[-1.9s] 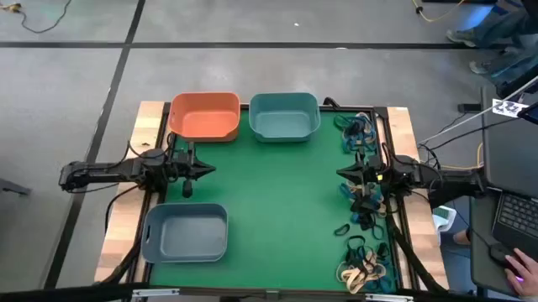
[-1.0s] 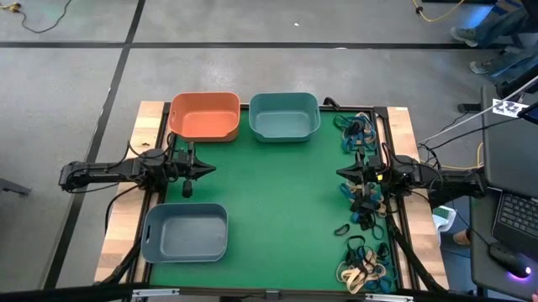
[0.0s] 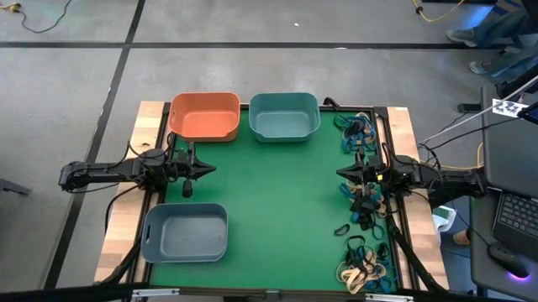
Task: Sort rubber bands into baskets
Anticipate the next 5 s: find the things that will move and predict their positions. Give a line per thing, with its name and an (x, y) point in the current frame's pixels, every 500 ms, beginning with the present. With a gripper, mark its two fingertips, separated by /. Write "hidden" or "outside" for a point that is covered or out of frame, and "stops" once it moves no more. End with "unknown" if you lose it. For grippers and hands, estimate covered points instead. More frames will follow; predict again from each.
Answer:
robot's left gripper: (216, 170)/(216, 170) (216, 170)/(216, 170) (216, 170)/(216, 170) (216, 170)/(216, 170) (216, 170)/(216, 170) (215, 163)/(215, 163) (204, 150)/(204, 150) stops
robot's right gripper: (336, 173)/(336, 173) (336, 173)/(336, 173) (336, 171)/(336, 171) (336, 173)/(336, 172) (336, 173)/(336, 172) (336, 172)/(336, 171) (340, 166)/(339, 166) (333, 160)/(333, 159) (339, 176)/(339, 175) (343, 187)/(346, 183) (342, 192)/(348, 186)

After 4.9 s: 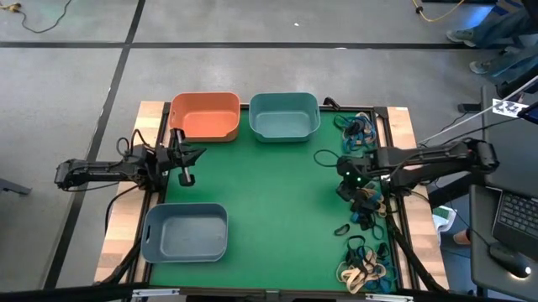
blue rubber band: hidden hidden (348, 191) hidden hidden (304, 126) (309, 111) (304, 113) (300, 118) stops
robot's right gripper: (342, 191)/(348, 185) (343, 193)/(347, 188) (336, 190)/(336, 189) (319, 176)/(319, 175) (309, 153)/(310, 152) (299, 118)/(300, 117) (305, 98)/(305, 97) (300, 108)/(300, 107) (301, 118)/(306, 112) (315, 127)/(321, 119) (334, 139)/(340, 131)

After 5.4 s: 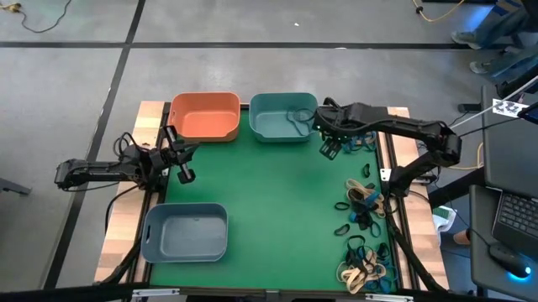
blue rubber band: (352, 141) hidden hidden hidden hidden hidden hidden hidden (340, 126) (335, 114) (320, 108)
robot's right gripper: (334, 144)/(340, 136) (341, 157)/(347, 148) (342, 153)/(349, 147) (340, 153)/(348, 148) (339, 153)/(347, 147) (342, 147)/(343, 147) (341, 144)/(341, 144) (340, 134)/(340, 134) (337, 123)/(338, 122) (331, 107)/(331, 107) (317, 99)/(317, 98)

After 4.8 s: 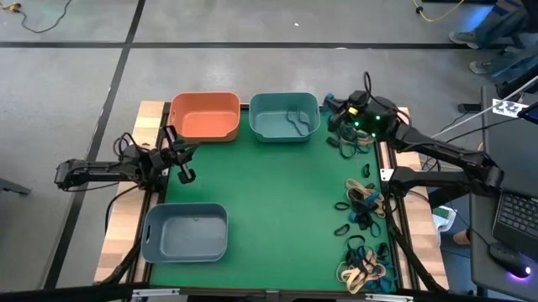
blue rubber band: (329, 107) (308, 110) (303, 117) (295, 122) (287, 127) stops
robot's right gripper: (325, 99)/(326, 99) (308, 99)/(309, 98) (302, 108)/(306, 106) (302, 118)/(308, 113) (317, 128)/(323, 122) (331, 140)/(337, 133) (333, 149)/(340, 143) (341, 155)/(348, 150) (340, 156)/(346, 151) (342, 151)/(343, 151) (336, 131)/(336, 130)

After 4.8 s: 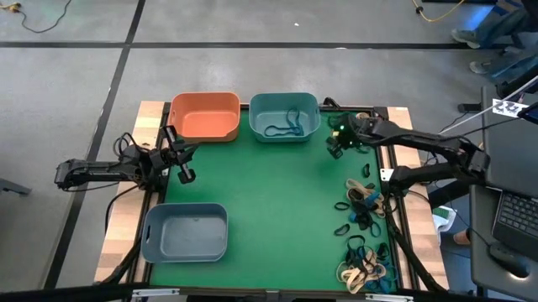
black rubber band: (331, 141) (316, 145) (302, 148) (285, 159) (273, 159) (263, 161) (262, 168) (261, 167) (248, 144) (235, 121) (226, 122)
robot's left gripper: (199, 145)/(199, 145) (201, 145)/(201, 145) (209, 146)/(210, 147) (224, 141)/(227, 152) (237, 141)/(240, 153) (248, 146)/(250, 156) (260, 154)/(261, 164) (264, 165)/(264, 169) (261, 151)/(262, 152) (234, 113)/(234, 114) (214, 103)/(215, 103)
robot's right gripper: (339, 139)/(339, 138) (326, 127)/(326, 127) (303, 138)/(303, 138) (280, 155)/(280, 155) (267, 156)/(267, 156) (262, 157)/(262, 157) (261, 167)/(261, 167) (261, 169)/(261, 168) (261, 169)/(260, 163) (261, 172)/(260, 160) (260, 165)/(261, 153)

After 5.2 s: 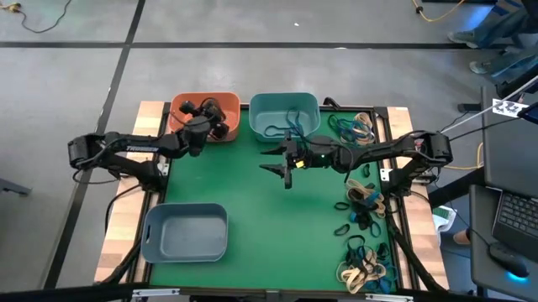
thin dark rubber band: hidden hidden hidden hidden hidden hidden hidden hidden hidden (303, 155) (281, 161)
robot's left gripper: (211, 102)/(212, 103) (215, 117)/(220, 123) (215, 110)/(220, 116) (225, 120)/(229, 128) (225, 120)/(229, 128) (225, 120)/(229, 128) (225, 120)/(229, 128) (225, 120)/(229, 128) (225, 121)/(229, 128) (228, 123)/(232, 131) (246, 144)/(246, 153)
robot's right gripper: (260, 166)/(261, 153) (260, 166)/(261, 153) (260, 166)/(261, 154) (266, 157)/(269, 145) (302, 146)/(308, 136) (322, 141)/(330, 133) (331, 143)/(339, 137) (333, 144)/(341, 138) (336, 141)/(337, 141) (313, 152)/(314, 151) (280, 160)/(280, 159)

